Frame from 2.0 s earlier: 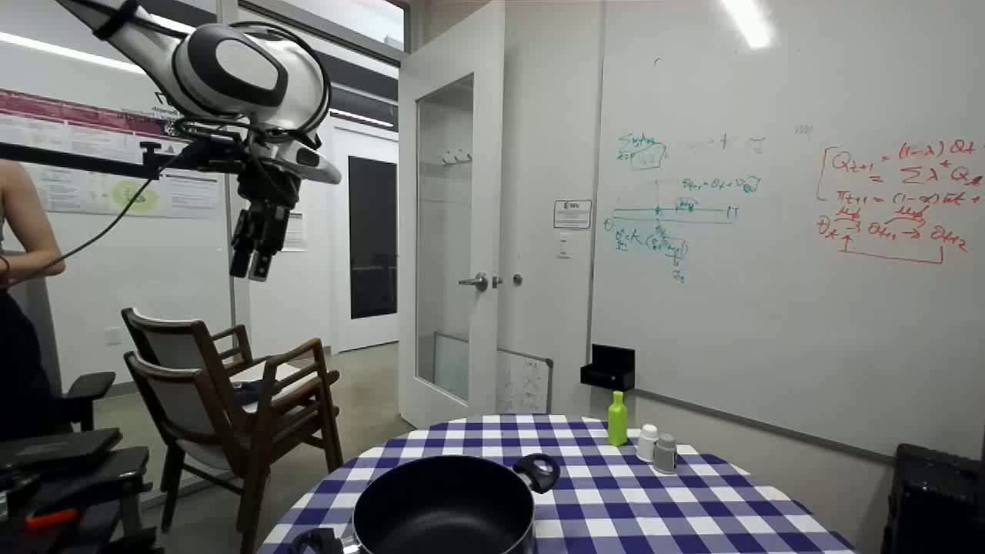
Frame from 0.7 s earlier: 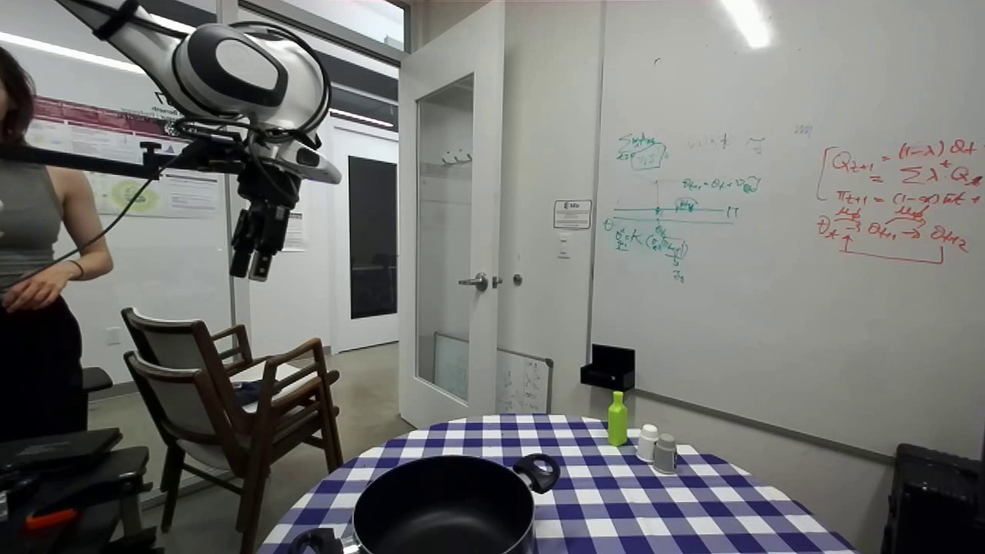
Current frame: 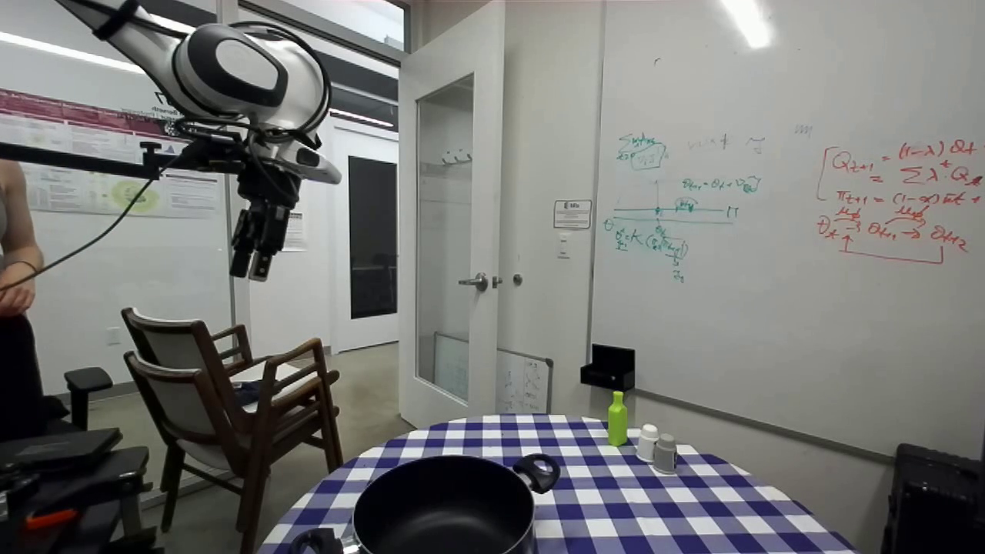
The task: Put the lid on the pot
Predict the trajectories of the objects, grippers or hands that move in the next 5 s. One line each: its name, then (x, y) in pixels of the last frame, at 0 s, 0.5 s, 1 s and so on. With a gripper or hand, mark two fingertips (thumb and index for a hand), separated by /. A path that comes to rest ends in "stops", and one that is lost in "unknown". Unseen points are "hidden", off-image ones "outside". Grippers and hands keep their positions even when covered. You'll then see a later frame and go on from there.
human hand on the right: outside (31, 288)/(23, 305) (34, 292)/(24, 309) (30, 297)/(17, 315) (31, 326)/(18, 345) (37, 344)/(24, 365) (32, 352)/(19, 372) (28, 358)/(15, 377) (26, 362)/(13, 380) stops
human hand on the left: outside (3, 215)/(22, 228) (5, 237)/(26, 248) outside (0, 306)/(22, 331) (1, 351)/(27, 374) (3, 393)/(32, 415) outside outside outside outside
gripper: (259, 280)/(240, 278) (275, 274)/(255, 272) (310, 284)/(294, 279) (348, 301)/(346, 290) (392, 309)/(402, 292) (459, 379)/(485, 342) (501, 456)/(535, 409) (529, 522)/(561, 467) outside/(564, 523) outside outside

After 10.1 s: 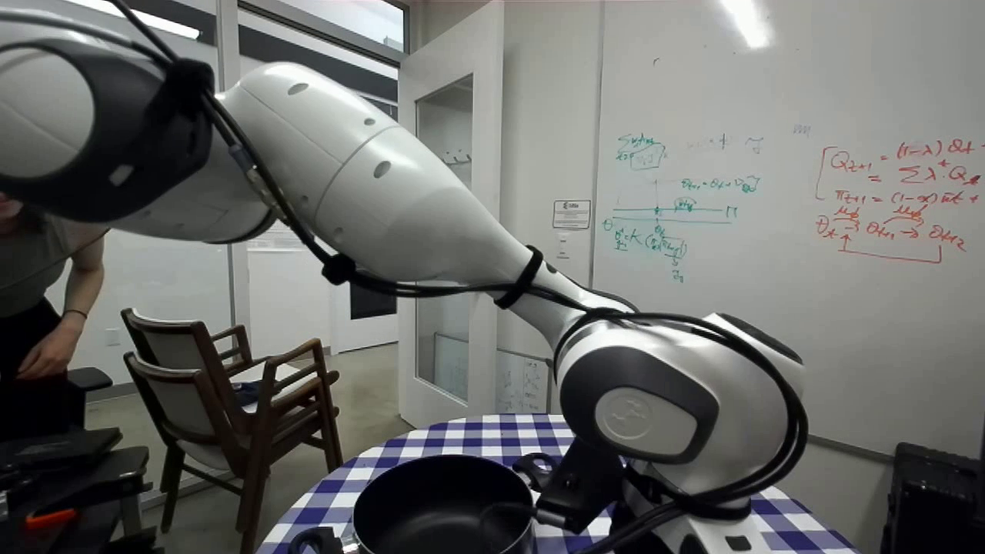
glass lid with black knob: hidden (610, 540) (582, 492) (485, 411) (447, 415) (431, 455) (438, 484) (442, 493) (444, 497) stops
human hand on the right: (29, 357)/(18, 376) (38, 334)/(26, 353) (46, 323)/(35, 340) (56, 319)/(45, 337) (62, 322)/(53, 339) (59, 325)/(51, 342) (56, 325)/(48, 342) (54, 324)/(46, 341) (53, 323)/(44, 340) stops
human hand on the left: outside outside (6, 264)/(31, 282) (15, 291)/(45, 304) (7, 338)/(34, 354) (2, 366)/(25, 383) (3, 375)/(28, 393) (2, 378)/(24, 397) (1, 379)/(17, 399) (0, 380)/(10, 402) outside
gripper: outside outside (550, 487)/(562, 466) (471, 384)/(480, 372) (432, 381)/(440, 370) (420, 433)/(432, 419) (425, 465)/(439, 449) (437, 469)/(450, 453) (433, 478)/(446, 461) (430, 480)/(443, 464) (425, 483)/(438, 466)

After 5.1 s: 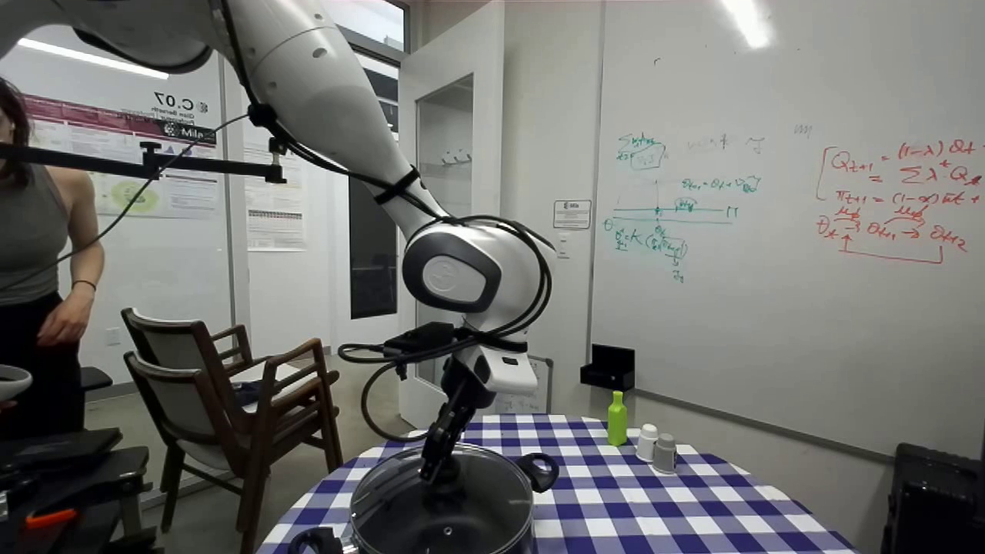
gripper: (425, 483)/(438, 466) (425, 483)/(439, 466) (421, 487)/(435, 471) (420, 490)/(435, 474) (419, 490)/(434, 474) (416, 479)/(442, 451) (406, 415)/(430, 390) (367, 340)/(385, 322) (327, 304)/(338, 294) (286, 296)/(298, 292) (273, 297)/(285, 292)

